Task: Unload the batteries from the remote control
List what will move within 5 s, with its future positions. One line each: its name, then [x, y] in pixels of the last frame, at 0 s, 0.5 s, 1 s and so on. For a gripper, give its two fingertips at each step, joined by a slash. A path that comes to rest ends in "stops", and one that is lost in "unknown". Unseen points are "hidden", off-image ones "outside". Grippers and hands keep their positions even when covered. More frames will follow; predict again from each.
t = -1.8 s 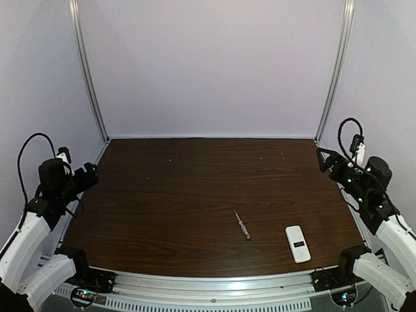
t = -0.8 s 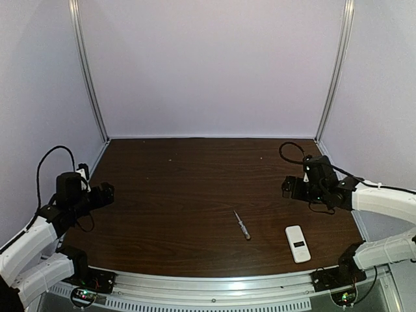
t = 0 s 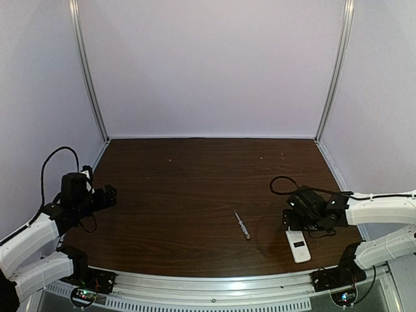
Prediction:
white remote control: [298, 244] [298, 244] [298, 244] [294, 244] [286, 244] [273, 239] stops
white battery cover: [302, 255] [302, 255] [302, 255] [298, 255] [290, 255] [277, 250] [272, 246] [274, 248] hidden hidden hidden
right gripper: [284, 229]/[284, 212] [283, 238]/[285, 222] [282, 245]/[286, 232] [278, 247]/[286, 237] [270, 246]/[281, 236] [257, 238]/[267, 229] [254, 235]/[257, 221] [263, 247]/[261, 231] [264, 251]/[269, 238] [262, 252]/[277, 242] [264, 251]/[282, 244]

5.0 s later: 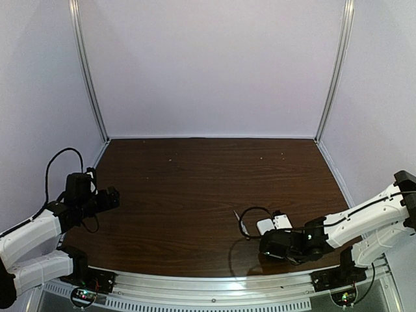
white remote control: [270, 237] [273, 235] [256, 209] [229, 198] [222, 201] [219, 205] [216, 206] [214, 207] [213, 209] stops
white battery cover: hidden hidden hidden hidden hidden [230, 214] [227, 216] [225, 217] [224, 219] stops
left gripper: [119, 192]/[112, 187] [121, 193]/[115, 188] [124, 190]/[118, 184] [135, 187]/[123, 178] [163, 196]/[155, 191] [188, 202]/[183, 201] [199, 202]/[195, 202] [206, 204]/[201, 204] [209, 206]/[204, 208] [210, 208]/[206, 209] [211, 209]/[207, 210]
right gripper: [265, 251]/[282, 244] [267, 247]/[284, 241] [250, 224]/[267, 217] [224, 213]/[242, 201] [220, 215]/[236, 200] [218, 219]/[233, 201] [215, 221]/[229, 203] [213, 222]/[228, 204] [213, 224]/[227, 206] stops

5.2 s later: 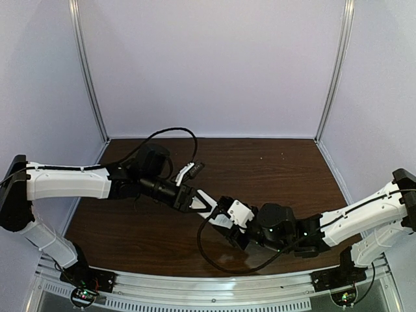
white remote control: [213, 211] [213, 211] [210, 210] [199, 199] [184, 197] [181, 197] [182, 196] [185, 200] [182, 200] [175, 201] [171, 198]
white battery cover: [223, 221] [222, 221] [220, 220] [209, 207] [196, 202] [193, 201] [195, 200] [198, 203] [197, 202] [190, 203] [186, 200]
left gripper: [211, 209]/[207, 211] [211, 208]/[207, 210] [211, 207]/[207, 209] [196, 197]/[193, 199] [183, 197]/[181, 199] [179, 197]/[177, 199] [178, 196]/[176, 198] [180, 198]/[178, 201] [177, 197]/[175, 200] [170, 198]/[169, 202] [165, 196]/[165, 200]
right gripper: [213, 225]/[226, 207] [212, 225]/[226, 208] [211, 224]/[223, 204] [206, 222]/[219, 195] [209, 216]/[222, 199] [214, 208]/[220, 206] [221, 205]/[223, 202] [213, 205]/[214, 204] [199, 204]/[201, 207] [186, 200]/[189, 206] [180, 201]/[184, 205]

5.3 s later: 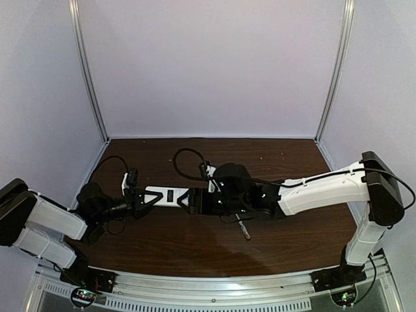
white battery cover: [183, 198] [184, 201] [184, 202] [183, 202] [183, 201] [183, 200] [184, 198] [184, 199] [184, 201] [186, 205] [189, 209]

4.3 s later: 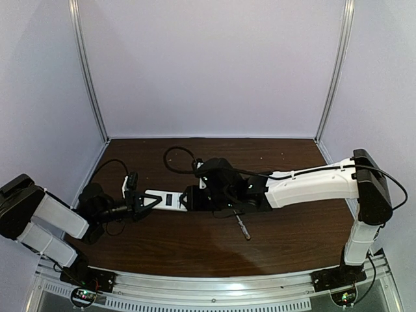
white remote control: [166, 201] [166, 200] [165, 199] [164, 198] [164, 198] [167, 199] [182, 207] [197, 215] [209, 219] [214, 222] [215, 222]
white battery cover: [185, 203] [188, 207] [188, 221] [183, 252] stops
left gripper: [162, 198]/[161, 201] [161, 197]/[160, 201] [160, 197]/[160, 200] [159, 196]/[159, 199] [160, 196]/[159, 200] [163, 197]/[162, 200] [179, 205]/[177, 209] [195, 213]/[193, 216] [208, 217]/[205, 221] [213, 217]/[210, 222] [215, 217]/[208, 221]
right gripper: [179, 199]/[182, 205] [181, 205]/[183, 209] [183, 210]/[185, 211] [185, 212]/[189, 207] [194, 216]/[195, 207] [215, 227]/[207, 212] [228, 224]/[220, 207] [247, 220]/[236, 200] [262, 217]/[250, 194] stops

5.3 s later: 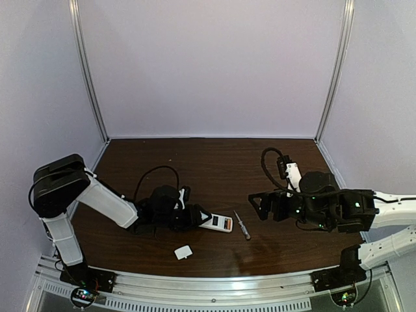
left gripper: [212, 217]/[206, 216] [210, 221]/[203, 215] [198, 224]/[197, 213] [182, 218]/[185, 197] [175, 225]/[184, 203] [175, 228]/[186, 206] [176, 228]/[185, 206] [176, 228]/[186, 206] [176, 229]/[187, 207] [179, 228]/[191, 208] [189, 222]/[187, 204]
right gripper: [261, 218]/[248, 196] [259, 220]/[246, 199] [257, 223]/[244, 202] [254, 237]/[240, 218] [256, 250]/[244, 233] [242, 252]/[238, 236] [242, 247]/[247, 236] [245, 240]/[250, 235] [247, 236]/[252, 233] [248, 234]/[252, 231] [246, 238]/[249, 235]

